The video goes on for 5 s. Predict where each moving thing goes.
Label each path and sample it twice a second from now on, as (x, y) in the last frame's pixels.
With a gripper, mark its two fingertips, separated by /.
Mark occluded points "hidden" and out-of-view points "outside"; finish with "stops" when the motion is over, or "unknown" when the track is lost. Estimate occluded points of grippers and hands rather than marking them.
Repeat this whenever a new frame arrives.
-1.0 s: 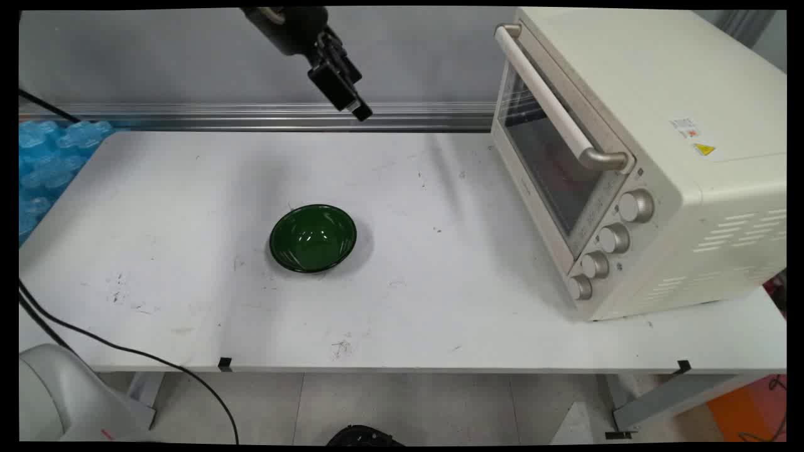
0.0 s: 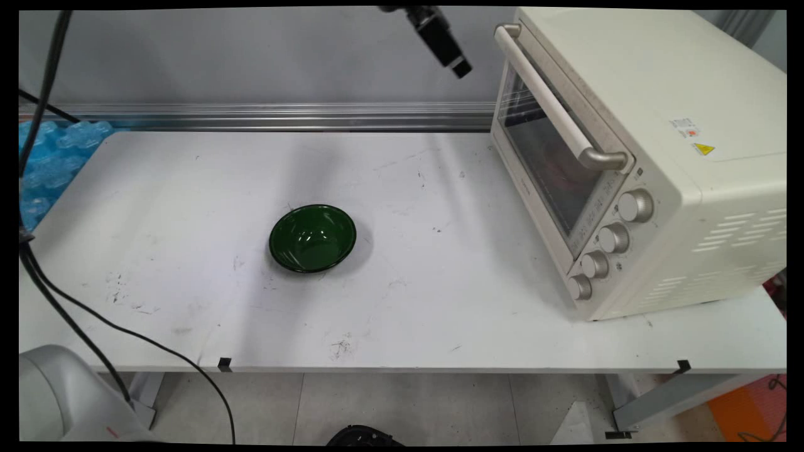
glass oven door with handle: (551, 139) (551, 139) (551, 139) (551, 139) (551, 139) (548, 141) (542, 142) (529, 146) (519, 150) (508, 156) (499, 161)
black robot gripper: (465, 74)/(461, 69) (506, 65)/(503, 60) (535, 64)/(530, 59) (545, 64)/(540, 59) (548, 69)/(543, 64) (543, 76)/(538, 71) (533, 85)/(528, 80) (508, 97)/(503, 92) (490, 108)/(485, 103) (474, 124)/(469, 119) (464, 139)/(459, 134)

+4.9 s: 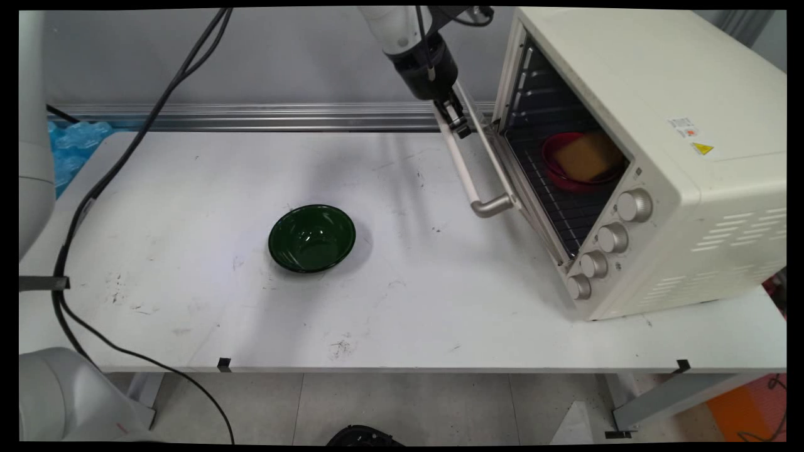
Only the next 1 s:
glass oven door with handle: (501, 159) (493, 165) (485, 173)
black robot gripper: (466, 136)/(461, 131) (457, 150)/(452, 145) (443, 166)/(438, 161)

